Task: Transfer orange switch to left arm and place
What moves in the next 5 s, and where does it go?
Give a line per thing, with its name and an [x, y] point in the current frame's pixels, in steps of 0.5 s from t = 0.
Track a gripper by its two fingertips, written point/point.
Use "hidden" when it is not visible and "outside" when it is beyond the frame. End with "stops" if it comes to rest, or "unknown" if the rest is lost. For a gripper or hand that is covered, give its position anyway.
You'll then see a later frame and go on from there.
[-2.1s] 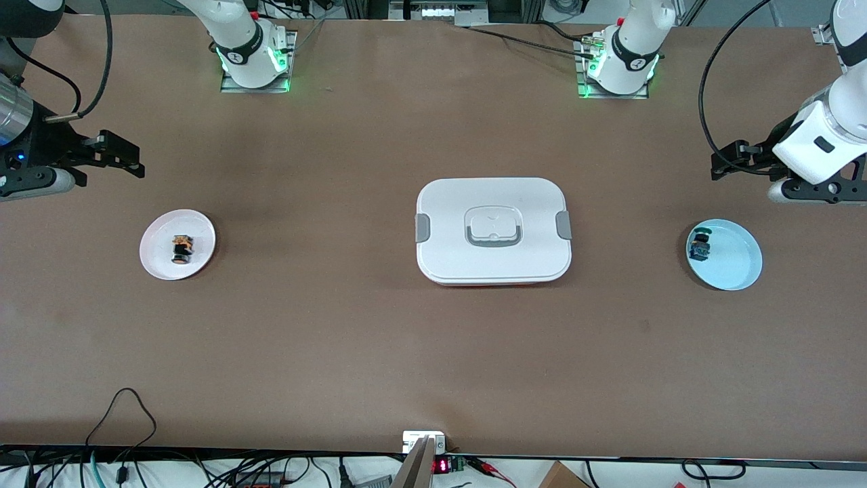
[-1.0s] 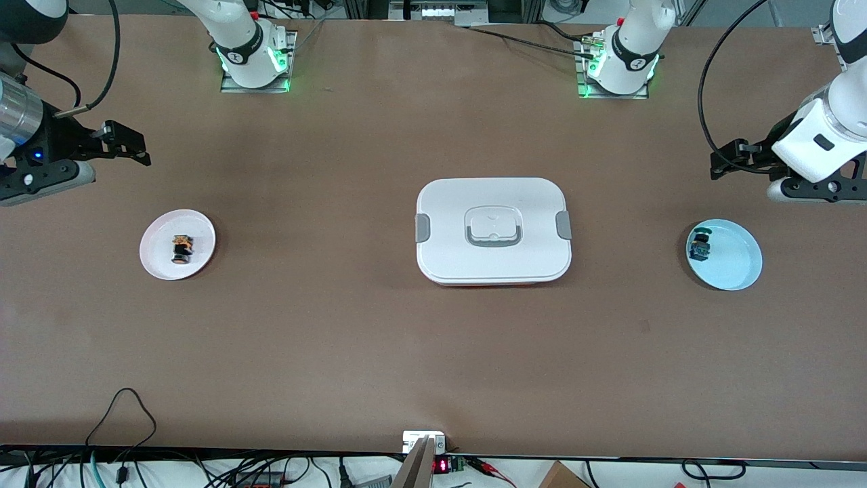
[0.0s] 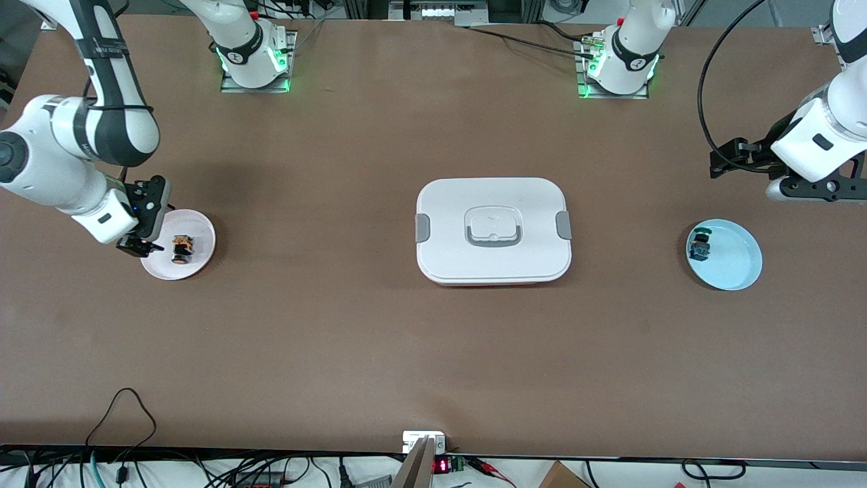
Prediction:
robot's right gripper: [159, 248]/[169, 211] [168, 257]/[172, 224] [173, 260]/[176, 228] [176, 264]/[175, 232] stops

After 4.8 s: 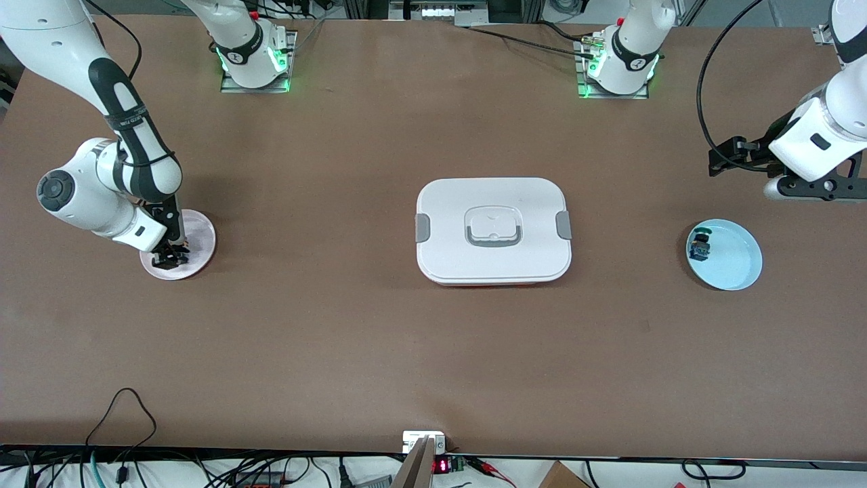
orange and black switch: [182, 248] [185, 249] [215, 246] [279, 235] [352, 218] [433, 198] [471, 185] [492, 183] [517, 184] stops
robot's left gripper: [712, 171]/[765, 173] [713, 171]/[766, 173] [714, 170]/[767, 171] [710, 169]/[762, 170] [679, 155]/[718, 159] [651, 159]/[675, 163] [628, 153]/[621, 166] [571, 172]/[554, 188] [525, 168]/[511, 187] [509, 170]/[504, 179] [510, 170]/[504, 179]
robot's right gripper: [181, 261]/[178, 238] [184, 264]/[178, 240] [216, 260]/[210, 234] [280, 250]/[275, 223] [360, 232]/[357, 199] [437, 223]/[441, 185] [476, 204]/[481, 164] [491, 207]/[495, 168] [521, 205]/[525, 166] stops

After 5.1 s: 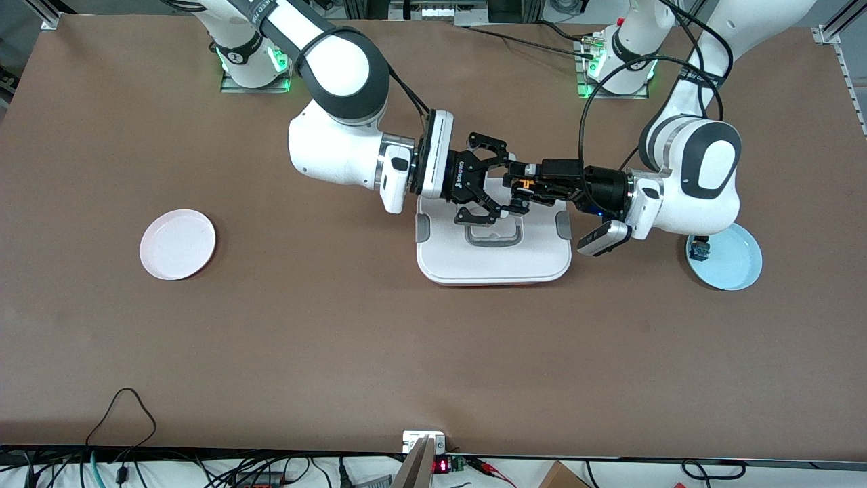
orange and black switch: [519, 187] [539, 200] [597, 207] [652, 214] [702, 234] [732, 256] [731, 264] stops
robot's left gripper: [510, 170]/[504, 179] [527, 179]/[522, 189] [584, 189]/[589, 201] [646, 195]/[656, 208] [712, 217]/[719, 232] [751, 247]/[753, 263] [737, 256]/[737, 271] [742, 249]/[738, 276] [753, 235]/[749, 272] [759, 210]/[772, 251] [751, 176]/[789, 209]
robot's right gripper: [523, 211]/[528, 172] [500, 233]/[509, 180] [446, 250]/[448, 193] [373, 242]/[367, 185] [308, 205]/[296, 147] [235, 166]/[232, 108] [179, 175]/[192, 125] [125, 202]/[152, 157] [109, 219]/[147, 177] [94, 217]/[136, 177] [89, 190]/[140, 168]

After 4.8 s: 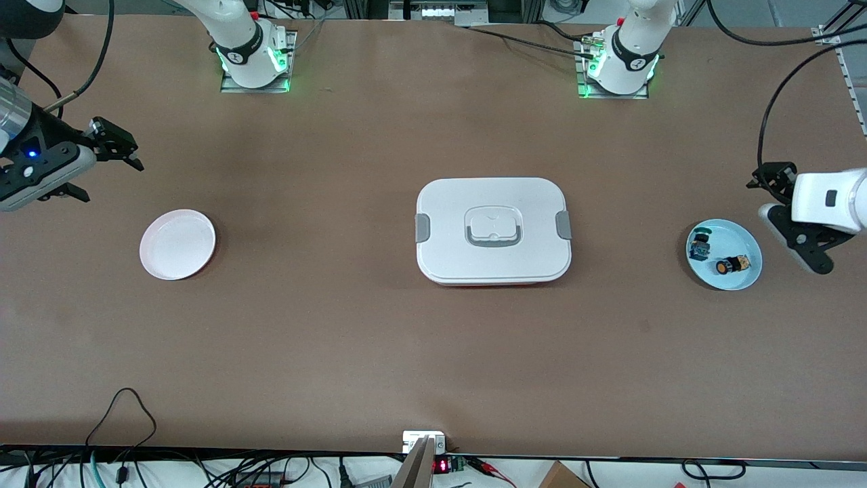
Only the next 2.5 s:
robot's left gripper: [752, 185]/[783, 221] [739, 172]/[781, 200] [723, 182]/[773, 192] [732, 180]/[781, 183] [722, 171]/[771, 174] [718, 172]/[768, 175]
robot's right gripper: [90, 196]/[139, 168] [99, 174]/[152, 163] [107, 175]/[158, 170] [94, 178]/[147, 174] [97, 182]/[150, 178] [100, 187]/[152, 184]

